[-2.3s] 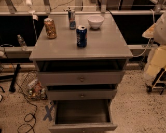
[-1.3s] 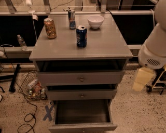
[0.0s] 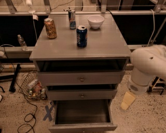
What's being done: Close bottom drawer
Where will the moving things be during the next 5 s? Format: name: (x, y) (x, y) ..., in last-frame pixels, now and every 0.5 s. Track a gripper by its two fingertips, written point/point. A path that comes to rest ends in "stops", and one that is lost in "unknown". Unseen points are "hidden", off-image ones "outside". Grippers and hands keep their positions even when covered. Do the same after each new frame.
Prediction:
robot gripper with yellow fingers: (122, 110)/(141, 91) (117, 115)/(139, 101) (112, 120)/(136, 111) (110, 124)/(134, 117) (108, 127)/(132, 123) (107, 130)/(131, 129) (104, 132)/(128, 132) (101, 132)/(122, 132) (100, 132)/(120, 132) (101, 132)/(120, 132) (103, 132)/(118, 132)

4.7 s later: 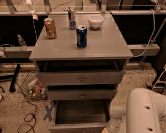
gray wooden drawer with knob: (83, 116) (83, 116) (83, 116) (83, 116) (83, 116) (83, 115) (83, 112) (83, 111) (83, 109) (83, 107) (82, 105)
robot gripper with yellow fingers: (102, 132)/(119, 132) (104, 132)/(117, 132) (104, 132)/(113, 132) (103, 132)/(110, 132) (102, 132)/(106, 132) (102, 132)/(105, 131) (102, 129)/(105, 128) (101, 126)/(103, 125) (99, 122)/(102, 121) (98, 118)/(100, 116) (96, 114)/(98, 113)

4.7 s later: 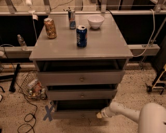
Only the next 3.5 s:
gray wooden drawer with knob: (82, 106) (82, 104) (82, 102) (82, 101) stops
robot gripper with yellow fingers: (98, 116)/(100, 115) (95, 113)/(97, 112) (93, 111)/(95, 109) (92, 108)/(94, 107) (92, 108)/(94, 106) (92, 108)/(94, 106) (93, 109)/(96, 108) (96, 112)/(98, 111)

